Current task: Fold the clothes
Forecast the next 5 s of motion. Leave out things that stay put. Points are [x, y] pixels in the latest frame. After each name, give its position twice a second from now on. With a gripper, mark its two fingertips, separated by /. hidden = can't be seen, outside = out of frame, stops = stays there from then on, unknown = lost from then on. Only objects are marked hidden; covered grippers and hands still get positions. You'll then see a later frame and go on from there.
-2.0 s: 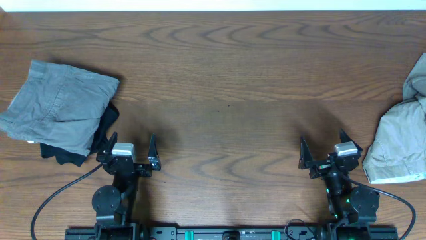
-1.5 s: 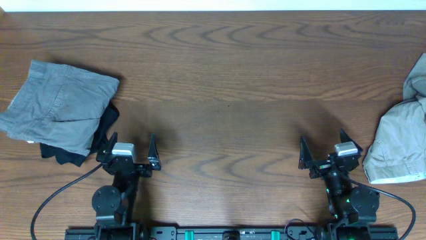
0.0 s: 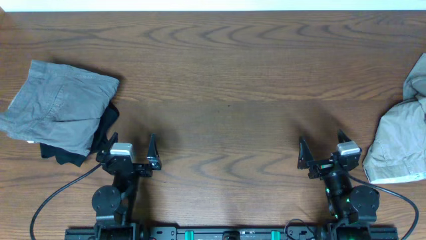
khaki shorts: [406, 135] [406, 135] [406, 135] [406, 135] [405, 135] [405, 134] [319, 125] [278, 119] [268, 116] stops
robot's left gripper: [119, 134]/[154, 135] [127, 138]/[160, 140] [131, 144]/[163, 142] [132, 144]/[164, 142] [132, 144]/[164, 142] [132, 144]/[164, 142] [132, 142]/[164, 141] [132, 142]/[164, 140] [154, 142]/[177, 143] [197, 153]/[213, 159] [233, 166]/[247, 175]
robot's right gripper: [301, 138]/[336, 132] [314, 138]/[351, 137] [313, 130]/[349, 133] [356, 140]/[388, 161] [366, 158]/[388, 173] [362, 164]/[362, 164] [278, 102]/[279, 102] [260, 94]/[273, 90] [312, 113]/[334, 117] [326, 118]/[353, 124] [317, 127]/[345, 133]

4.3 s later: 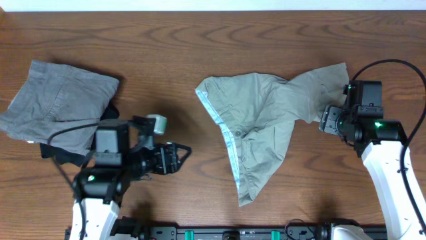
khaki shorts: [266, 116] [266, 116] [266, 116] [266, 116] [266, 116] [264, 112] [265, 101] [265, 99] [265, 99] [269, 103] [275, 108]
robot's left gripper: [177, 148]/[193, 151] [222, 161]/[237, 169] [238, 170]/[253, 178] [244, 177]/[261, 183] [253, 183]/[268, 190] [244, 177]/[244, 177] [202, 136]/[202, 136] [202, 137]/[202, 137] [201, 137]/[202, 137] [201, 137]/[202, 137] [200, 141]/[200, 141]
robot's right gripper: [326, 117]/[351, 123] [321, 123]/[349, 129] [317, 127]/[345, 132] [317, 127]/[345, 132] [317, 127]/[345, 133] [317, 129]/[344, 134] [303, 136]/[328, 140] [282, 137]/[307, 134] [291, 121]/[303, 122] [319, 139]/[319, 139] [335, 162]/[335, 162]

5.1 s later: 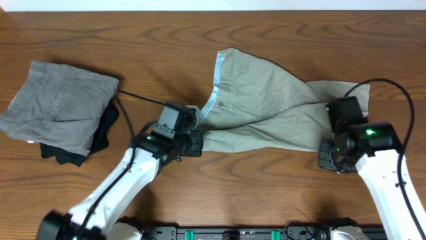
khaki shorts: [276, 109] [271, 117] [267, 124] [262, 132] [262, 132] [262, 133] [262, 133] [262, 133] [262, 133] [233, 119] [230, 117]
robot's left gripper: [200, 140]/[201, 140] [195, 141]/[196, 141] [184, 146]/[193, 148] [181, 121]/[189, 122] [214, 109]/[217, 111] [214, 90]/[227, 96] [193, 82]/[208, 87] [203, 85]/[216, 90] [210, 91]/[211, 92] [161, 68]/[170, 65] [170, 98]/[182, 94]
robot's right gripper: [336, 162]/[336, 162] [323, 172]/[323, 172] [321, 189]/[321, 190] [319, 156]/[322, 157] [320, 126]/[320, 126] [320, 132]/[321, 132] [320, 133]/[322, 134] [320, 134]/[322, 134] [321, 133]/[322, 134] [324, 120]/[328, 122] [313, 109]/[319, 110]

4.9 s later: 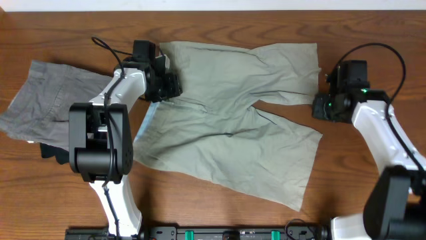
khaki shorts: [230, 117] [230, 118] [230, 119] [230, 119] [230, 119] [230, 119] [230, 119] [230, 119] [237, 119] [249, 119] [255, 119]
robot's left gripper: [169, 95]/[181, 92] [170, 98]/[182, 96] [170, 99]/[182, 96] [169, 99]/[182, 96] [169, 99]/[182, 96] [169, 99]/[182, 96] [169, 99]/[182, 96] [169, 99]/[182, 96] [175, 101]/[187, 99] [191, 84]/[202, 84] [164, 102]/[178, 102]
robot's right gripper: [317, 110]/[320, 110] [307, 104]/[315, 106] [301, 97]/[315, 100] [297, 101]/[313, 105] [306, 95]/[321, 102] [308, 91]/[322, 100] [311, 91]/[323, 99] [314, 99]/[314, 99] [337, 103]/[337, 103] [345, 93]/[350, 96] [344, 112]/[354, 117]

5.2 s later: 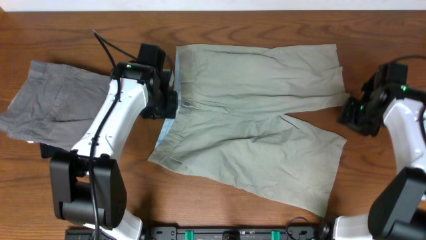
khaki shorts: [256, 119] [256, 119] [256, 119] [256, 119] [257, 118] [258, 118] [258, 118] [261, 112] [263, 106] [265, 102] [266, 101]
robot's left gripper: [160, 114]/[174, 114] [157, 147]/[170, 147] [157, 166]/[170, 163] [165, 162]/[168, 161] [172, 152]/[173, 151] [172, 147]/[173, 147] [172, 146]/[173, 146] [175, 147]/[176, 146] [185, 141]/[185, 141] [190, 120]/[191, 120] [187, 130]/[188, 130]
robot's right gripper: [337, 121]/[347, 127] [322, 159]/[331, 167] [315, 173]/[324, 181] [315, 173]/[324, 181] [315, 173]/[323, 180] [312, 180]/[320, 188] [299, 185]/[308, 192] [304, 177]/[313, 186] [304, 148]/[314, 157] [317, 146]/[328, 154] [319, 152]/[334, 160]

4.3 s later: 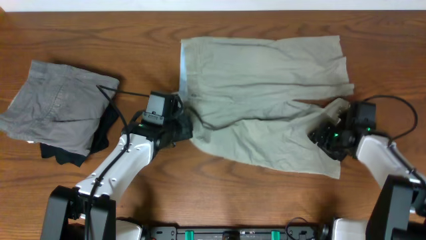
khaki shorts: [265, 102] [266, 101] [267, 100] [268, 99] [268, 98] [268, 97] [268, 98] [266, 107] [252, 120] [255, 116] [255, 112]
robot's left gripper: [189, 125]/[189, 125] [189, 125]/[189, 125] [187, 134]/[188, 134] [185, 136]/[188, 136] [185, 136]/[188, 136] [185, 137]/[188, 137] [185, 137]/[188, 137] [181, 147]/[181, 147] [169, 167]/[169, 168] [167, 149]/[168, 149] [172, 111]/[173, 111]
robot's right gripper: [311, 137]/[321, 146] [321, 148]/[335, 156] [315, 165]/[329, 176] [321, 179]/[333, 193] [325, 166]/[336, 182] [324, 164]/[334, 179] [328, 167]/[329, 167] [328, 178]/[328, 178] [357, 171]/[357, 171] [369, 154]/[369, 154] [356, 98]/[356, 98]

